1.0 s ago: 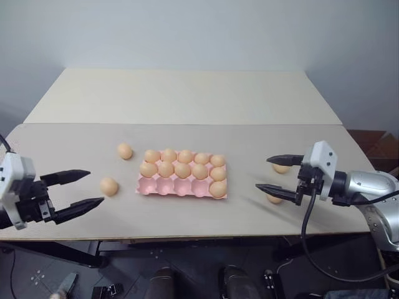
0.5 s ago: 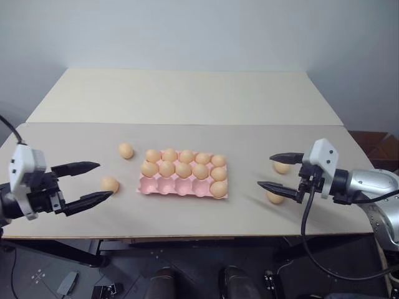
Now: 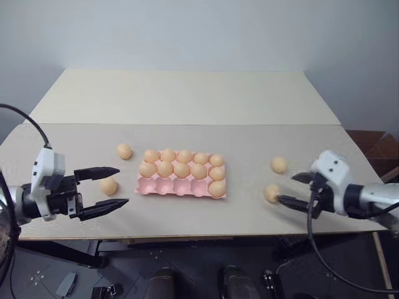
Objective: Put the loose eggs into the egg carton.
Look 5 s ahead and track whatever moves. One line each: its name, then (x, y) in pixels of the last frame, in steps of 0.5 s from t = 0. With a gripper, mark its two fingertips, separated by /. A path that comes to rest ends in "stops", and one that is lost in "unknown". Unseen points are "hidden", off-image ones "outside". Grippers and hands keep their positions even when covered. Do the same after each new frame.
brown egg: (272, 194) (261, 174) (224, 163) (198, 184) (196, 187) (195, 188) (194, 188) (196, 188) hidden hidden (196, 188)
brown egg: (279, 164) hidden hidden (277, 164) (276, 164) (275, 164) (275, 163) (262, 165) (194, 174) (178, 181) (177, 186)
left gripper: (120, 171)/(130, 200) (117, 169)/(126, 198) (112, 169)/(121, 198) (105, 170)/(115, 198) (98, 173)/(108, 199) (96, 174)/(107, 200) (97, 170)/(109, 196) (97, 170)/(109, 196) (95, 172)/(107, 198) (93, 173)/(105, 199) (89, 175)/(103, 200)
right gripper: (291, 178)/(276, 197) (271, 164)/(256, 179) (229, 156)/(214, 169) (223, 175)/(209, 190) (271, 171)/(256, 191) (298, 177)/(278, 191) (291, 159)/(270, 169) (265, 156)/(251, 169) (200, 167)/(186, 180) (212, 167)/(199, 182) (257, 158)/(244, 178)

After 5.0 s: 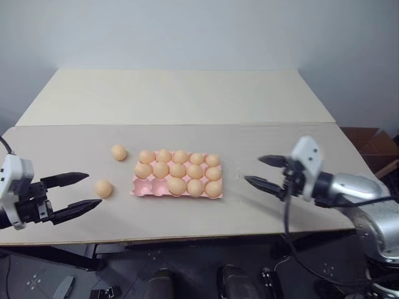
brown egg: (104, 189) (105, 188) (108, 187) (102, 180) (135, 173) (154, 175) (159, 181) (163, 184) stops
left gripper: (89, 175)/(103, 200) (54, 184)/(75, 194) (89, 180)/(108, 186) (100, 175)/(113, 181) (136, 166)/(145, 180) (130, 167)/(141, 184) (93, 172)/(110, 189) (77, 171)/(98, 185) (103, 147)/(125, 151) (119, 147)/(133, 150) (117, 148)/(129, 154)
right gripper: (257, 158)/(244, 178) (272, 167)/(260, 188) (268, 166)/(256, 187) (269, 160)/(256, 182) (266, 157)/(253, 178) (265, 156)/(252, 177) (265, 155)/(251, 176) (265, 153)/(251, 174) (265, 150)/(251, 172) stops

